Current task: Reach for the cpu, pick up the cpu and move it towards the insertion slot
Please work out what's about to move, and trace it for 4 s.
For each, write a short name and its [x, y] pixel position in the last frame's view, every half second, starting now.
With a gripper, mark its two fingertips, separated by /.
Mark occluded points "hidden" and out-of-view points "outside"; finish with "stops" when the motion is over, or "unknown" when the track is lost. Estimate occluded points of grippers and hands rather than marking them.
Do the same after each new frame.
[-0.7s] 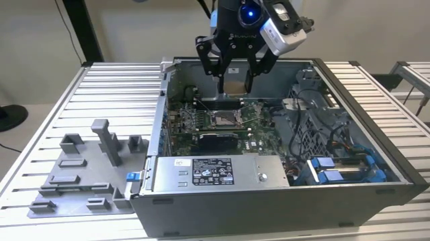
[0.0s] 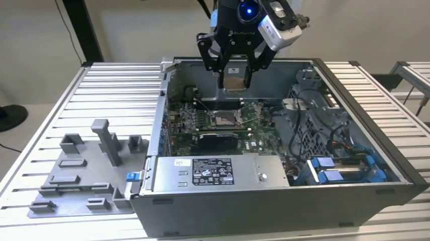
square CPU chip: [234, 84] [238, 82] [239, 80] [238, 78] [237, 76] [236, 74] [235, 72] [233, 69] [232, 68]
black robot gripper: [221, 87]/[247, 87] [225, 85]/[251, 85] [227, 84]/[252, 84] [226, 82]/[251, 82] [225, 80]/[249, 80] [224, 77]/[248, 77] [223, 75]/[246, 75] [222, 73]/[244, 73] [222, 71]/[243, 71]

